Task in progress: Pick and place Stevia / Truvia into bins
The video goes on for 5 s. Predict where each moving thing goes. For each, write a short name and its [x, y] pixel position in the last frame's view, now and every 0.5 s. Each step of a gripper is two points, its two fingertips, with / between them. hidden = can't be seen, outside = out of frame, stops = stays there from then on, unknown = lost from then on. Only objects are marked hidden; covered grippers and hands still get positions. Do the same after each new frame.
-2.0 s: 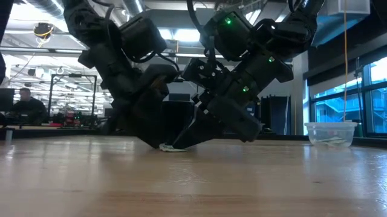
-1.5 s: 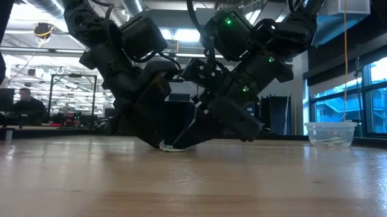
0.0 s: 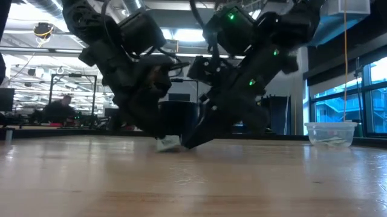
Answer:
robot's left gripper: [162, 135]/[162, 135] [128, 84]/[128, 84] outside outside outside outside outside [55, 8]/[53, 1] [97, 6]/[97, 1] outside outside
robot's right gripper: [185, 147]/[185, 146] [229, 85]/[227, 86] [263, 67]/[260, 70] [259, 66]/[258, 69] [250, 58]/[248, 62] [249, 58]/[248, 62] [245, 53]/[243, 57] [270, 9]/[266, 16] outside outside outside

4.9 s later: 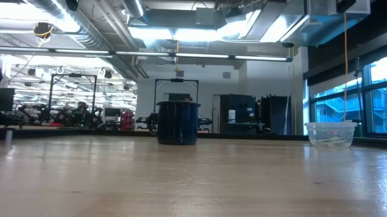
robot's left gripper: outside outside [94, 11]/[94, 8] [98, 26]/[98, 23] [103, 42]/[104, 40] [104, 52]/[105, 50] stops
robot's right gripper: outside outside outside outside outside outside [314, 23]/[308, 29] [305, 37]/[301, 43] [302, 46]/[298, 51] stops

